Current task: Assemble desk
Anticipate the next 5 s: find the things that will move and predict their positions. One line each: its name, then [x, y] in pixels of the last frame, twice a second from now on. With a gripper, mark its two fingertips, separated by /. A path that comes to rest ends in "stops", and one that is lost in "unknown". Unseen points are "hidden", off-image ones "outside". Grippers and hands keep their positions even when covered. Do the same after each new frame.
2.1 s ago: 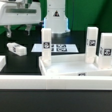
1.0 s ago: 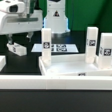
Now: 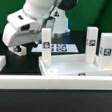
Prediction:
white desk leg: [17, 49] [17, 49] [17, 49] [16, 49] [16, 50] [16, 50] [15, 50] [12, 50] [11, 46] [11, 41] [12, 36]
white desk leg: [46, 45] [46, 45] [48, 44] [50, 44] [52, 44] stops
white desk leg: [92, 43] [92, 43] [95, 43] [97, 44] [100, 45] stops
white desk leg: [106, 51] [106, 51] [107, 53] [107, 54] [108, 55] [107, 55] [106, 55] stops
gripper: [20, 51]/[33, 47] [13, 50]/[27, 47] [9, 50]/[23, 48] [9, 49]/[24, 46] [5, 48]/[20, 46] [6, 48]/[21, 46] [6, 49]/[21, 47] [8, 49]/[18, 47] [10, 48]/[16, 48] [9, 38]/[16, 38] [9, 36]/[17, 35]

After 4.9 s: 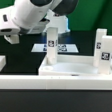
white desk leg: [11, 37] [16, 30] [16, 35] [20, 34] [17, 35] [21, 32] [22, 28] [19, 28] [33, 30] [40, 33] [46, 37]
gripper: [9, 36]/[17, 35] [12, 28]/[20, 27] [12, 29]/[20, 29] [14, 26]/[23, 26] [12, 25]/[22, 25] [16, 21]/[26, 21] [17, 15]/[28, 16] [14, 14]/[25, 16] [33, 16]/[44, 17] [33, 18]/[44, 18] [42, 24]/[53, 24]

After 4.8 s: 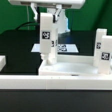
white desk leg: [46, 36] [45, 39] [49, 46] [49, 46] [49, 48] [49, 50] stops
white desk leg: [106, 55] [106, 55] [106, 55] [106, 55] [105, 55] [105, 55] [103, 55] stops
white desk top: [76, 68] [76, 68] [76, 68] [76, 68] [75, 68] [75, 68] [74, 68] stops
gripper: [42, 22]/[53, 23] [40, 25]/[51, 26] [44, 32]/[55, 32] [44, 33]/[54, 33] [45, 36]/[55, 36] [44, 37]/[55, 38] [44, 36]/[54, 38] [36, 36]/[59, 39] [39, 30]/[62, 32] [40, 28]/[64, 29] [40, 28]/[63, 27]

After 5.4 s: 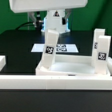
white desk leg: [50, 50] [50, 50] [50, 50] [50, 50] [48, 50] [46, 50] [45, 49] [45, 49] [47, 50] stops
gripper: [40, 26]/[62, 24] [40, 30]/[62, 30] [38, 31]/[60, 31] [37, 36]/[61, 37] [42, 36]/[56, 37] [43, 36]/[54, 37] [41, 35]/[51, 37] [43, 35]/[50, 37] [44, 35]/[50, 38] [40, 33]/[57, 39] [36, 35]/[59, 38]

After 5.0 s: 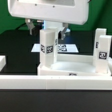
white desk leg: [47, 50] [47, 50] [47, 50] [44, 49] [44, 50] [43, 50] [44, 50] [45, 51] [48, 52] [49, 52] [49, 52]
white desk leg: [52, 42] [52, 42] [52, 42] [49, 42] [49, 42] [49, 42] [49, 43] [48, 43] [51, 44] [53, 44] [53, 44]
white desk leg: [99, 45] [99, 45] [99, 45] [96, 45] [96, 45] [97, 45] [96, 44] [96, 44] [99, 45] [101, 45] [101, 45]
white desk leg: [104, 54] [104, 54] [104, 54] [99, 55] [99, 55] [100, 55] [102, 54] [104, 54] [108, 54] [110, 55] [110, 55]
white desk top: [75, 67] [75, 67] [75, 67] [70, 67] [71, 67] [71, 67] [72, 67] [73, 67] [76, 68] [78, 68] [78, 68]
gripper: [36, 35]/[59, 38] [37, 37]/[61, 37] [35, 39]/[57, 37] [41, 39]/[51, 38] [40, 38]/[51, 39] [37, 39]/[47, 40] [38, 39]/[46, 41] [40, 39]/[44, 41] [45, 40]/[46, 42] [44, 41]/[52, 45] [42, 42]/[60, 45]

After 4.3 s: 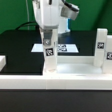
white desk leg: [49, 52] [49, 52] [49, 52] [49, 52] [49, 52] [48, 52] [47, 52] [47, 52] [50, 53] [51, 53] [52, 53]
white desk leg: [53, 44] [53, 44] [53, 44] [53, 44] [53, 44] [51, 44] [49, 44] [47, 44] stops
white desk leg: [101, 45] [101, 45] [101, 45] [101, 45] [101, 45] [99, 45] [97, 44] [95, 44] [91, 43] stops
white desk leg: [110, 55] [110, 55] [110, 55] [110, 55] [110, 55] [108, 55] [106, 54] [104, 54] [105, 52] [106, 51] [106, 51]
white desk top: [78, 68] [78, 68] [78, 68] [78, 68] [78, 68] [76, 68] [75, 68] [73, 68] [75, 67] [76, 67] [77, 67]
gripper: [44, 41]/[48, 45] [43, 41]/[59, 45] [40, 42]/[61, 44] [40, 43]/[64, 44] [40, 43]/[59, 43] [44, 44]/[55, 44] [41, 44]/[52, 45] [42, 44]/[50, 45] [46, 44]/[51, 46] [49, 44]/[50, 47] [47, 43]/[56, 48]

